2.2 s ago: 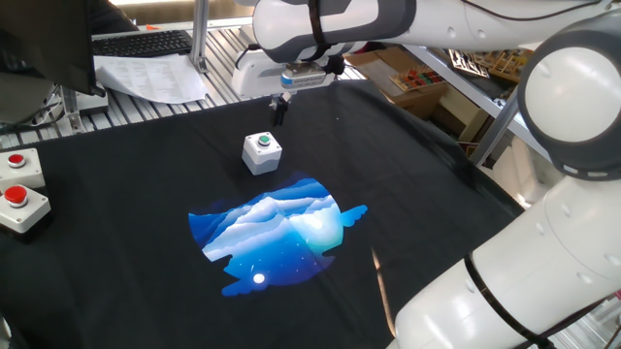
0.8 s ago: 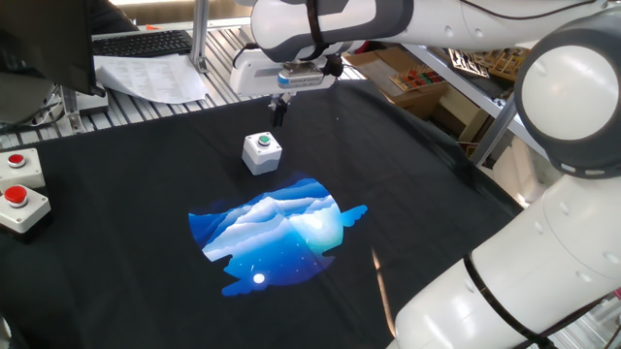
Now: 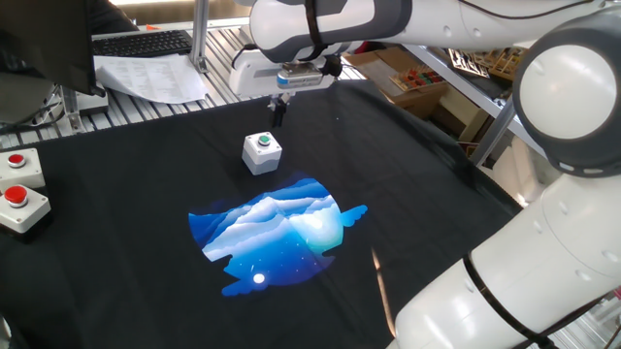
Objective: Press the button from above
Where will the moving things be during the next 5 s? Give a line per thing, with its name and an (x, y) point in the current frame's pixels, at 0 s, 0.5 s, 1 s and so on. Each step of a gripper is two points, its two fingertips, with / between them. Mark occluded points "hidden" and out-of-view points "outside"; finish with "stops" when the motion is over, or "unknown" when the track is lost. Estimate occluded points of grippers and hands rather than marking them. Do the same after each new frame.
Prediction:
gripper: (275, 126)/(275, 126) (274, 124)/(274, 124) (273, 124)/(273, 124) (270, 125)/(270, 125) (265, 125)/(265, 125) (265, 123)/(265, 123) (265, 123)/(265, 123) (265, 123)/(265, 123) (281, 120)/(249, 127) (272, 128)/(238, 135) (266, 131)/(233, 138)

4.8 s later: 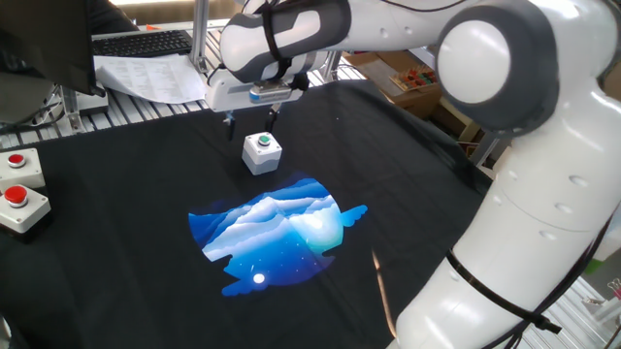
gripper: (266, 132)/(232, 139) (268, 130)/(236, 137) (269, 130)/(236, 137) (269, 130)/(236, 137) (269, 130)/(237, 137) (270, 130)/(237, 138) (269, 129)/(237, 138) (269, 129)/(237, 137) (261, 123)/(229, 130) stops

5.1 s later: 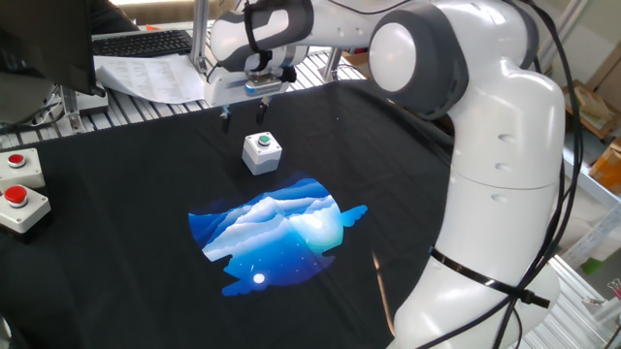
gripper: (258, 124)/(229, 131) (263, 126)/(235, 134) (265, 135)/(237, 143) (265, 138)/(237, 146) stops

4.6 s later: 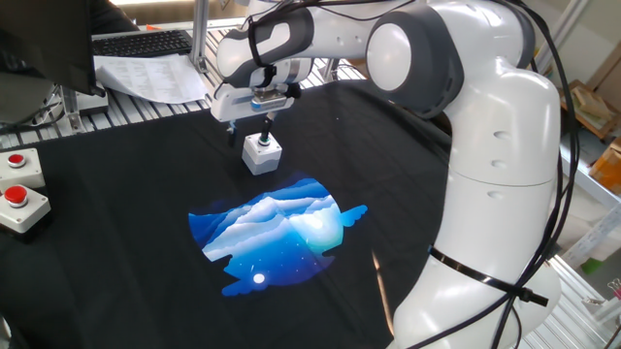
gripper: (262, 139)/(234, 147) (262, 139)/(234, 147) (261, 138)/(233, 146) (261, 138)/(233, 146) (262, 139)/(234, 147) (262, 136)/(234, 143) (264, 121)/(235, 128) (266, 105)/(235, 112) (267, 104)/(237, 111) (268, 102)/(239, 110) (272, 99)/(241, 107)

